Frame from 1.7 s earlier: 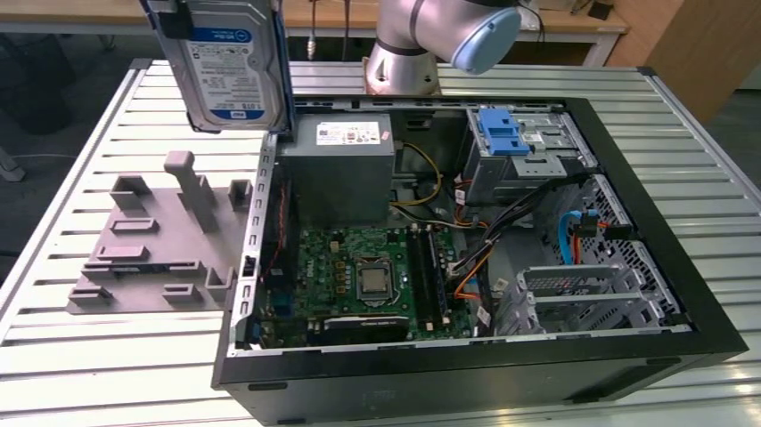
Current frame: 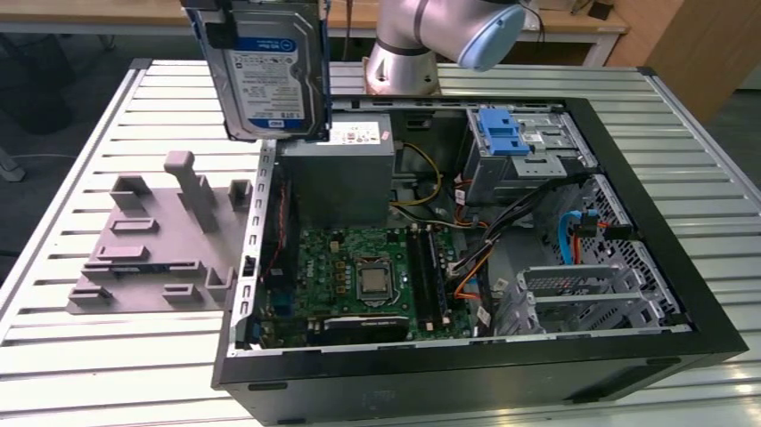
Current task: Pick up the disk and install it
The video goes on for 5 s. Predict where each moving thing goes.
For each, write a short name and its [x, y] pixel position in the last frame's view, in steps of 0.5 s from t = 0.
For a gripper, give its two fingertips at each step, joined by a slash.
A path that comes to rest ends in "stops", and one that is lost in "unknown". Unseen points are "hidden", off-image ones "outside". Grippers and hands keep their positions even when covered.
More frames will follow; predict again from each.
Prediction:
hard disk in blue caddy: [265, 69] [269, 73] [273, 78] [282, 82] [298, 84] [317, 86] [330, 87] [340, 89] [342, 96] [358, 97] [379, 98]
gripper: [234, 35]/[228, 49] [235, 39]/[229, 54] [238, 44]/[232, 60] [251, 47]/[246, 63] [268, 49]/[263, 64] [288, 50]/[284, 66] [304, 51]/[301, 67] [308, 54]/[306, 70] [309, 61]/[306, 77] [322, 62]/[320, 79] [346, 63]/[345, 80]

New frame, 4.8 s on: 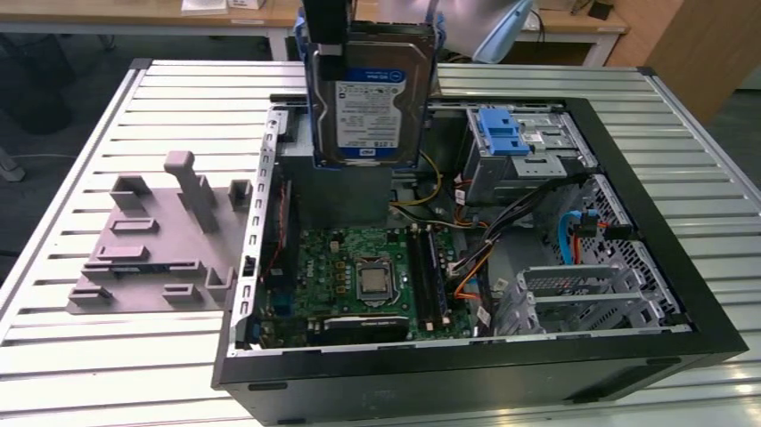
hard disk in blue caddy: [370, 97] [393, 99] [410, 102] [417, 108] [424, 110] [430, 112] [437, 114] [443, 117] [446, 127] [449, 137] [452, 147]
gripper: [336, 63]/[335, 79] [360, 63]/[360, 80] [380, 65]/[382, 81] [384, 71]/[386, 88] [390, 76]/[392, 94] [407, 78]/[409, 95] [408, 78]/[410, 95] [408, 78]/[411, 95] [408, 79]/[411, 96] [409, 85]/[412, 103] [413, 106]/[417, 126]

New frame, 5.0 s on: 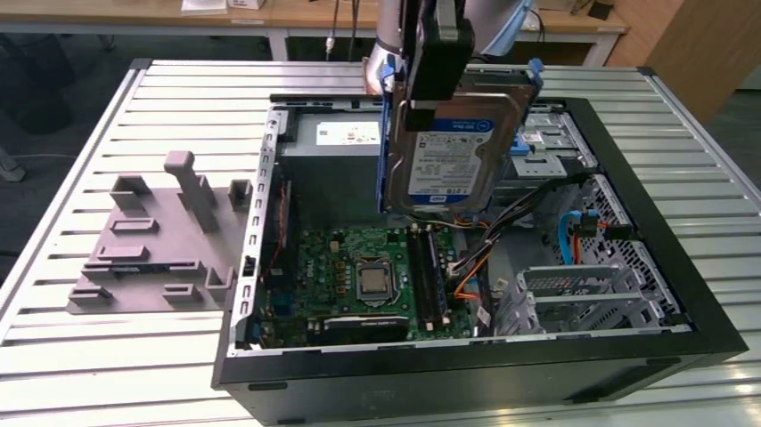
hard disk in blue caddy: [452, 147] [455, 160] [461, 171] [472, 177] [486, 179] [488, 184] [489, 186] [489, 186] [489, 187] [490, 187] [495, 196]
gripper: [413, 106]/[417, 126] [417, 123]/[421, 145] [419, 133]/[423, 156] [432, 135]/[437, 159] [444, 138]/[449, 162] [445, 145]/[451, 169] [445, 145]/[451, 170] [445, 145]/[451, 170] [445, 145]/[451, 170] [446, 146]/[451, 171] [448, 155]/[454, 181]

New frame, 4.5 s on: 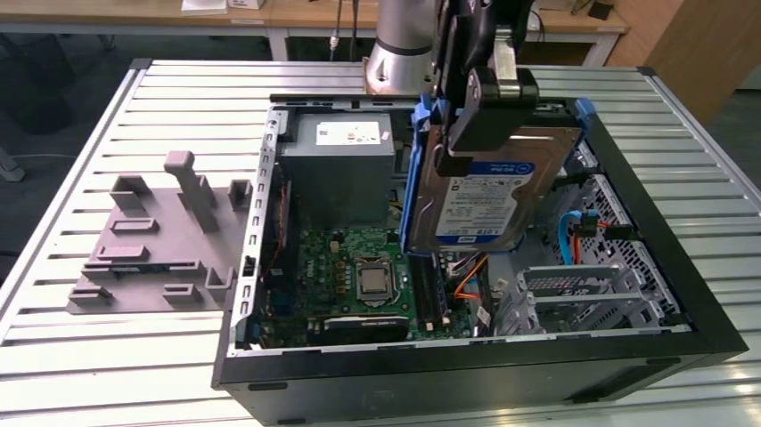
hard disk in blue caddy: [490, 187] [495, 196] [499, 204] [510, 205] [516, 207] [521, 210] [533, 211] [548, 212] [557, 213] [563, 215] [578, 216]
gripper: [446, 146]/[451, 171] [448, 155]/[454, 181] [453, 161]/[459, 188] [466, 163]/[473, 190] [470, 165]/[477, 192] [472, 168]/[480, 195] [483, 169]/[492, 197] [505, 170]/[514, 197] [513, 171]/[523, 198] [516, 174]/[526, 201] [532, 174]/[544, 201]

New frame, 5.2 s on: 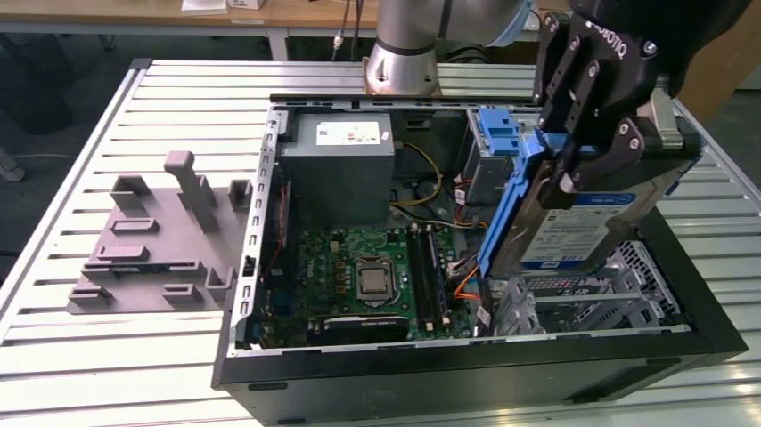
hard disk in blue caddy: [584, 216] [591, 219] [594, 223] [604, 224] [614, 224] [624, 225] [630, 226] [635, 226] stops
gripper: [540, 174]/[552, 201] [545, 175]/[557, 203] [549, 181]/[561, 209] [567, 183]/[580, 211] [580, 183]/[595, 212] [582, 184]/[597, 212] [585, 184]/[599, 212] [594, 185]/[609, 213] [598, 187]/[613, 214] stops

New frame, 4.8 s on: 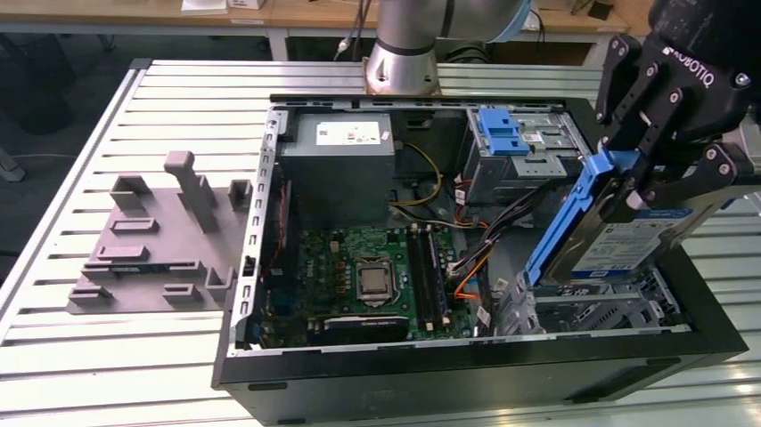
hard disk in blue caddy: [640, 228] [639, 230] [638, 232] [637, 234] [635, 236] [633, 238] stops
gripper: [599, 188]/[614, 215] [601, 189]/[616, 216] [600, 191]/[615, 218] [599, 194]/[614, 221] [597, 196]/[612, 223] [596, 198]/[610, 225] [594, 201]/[608, 227] stops

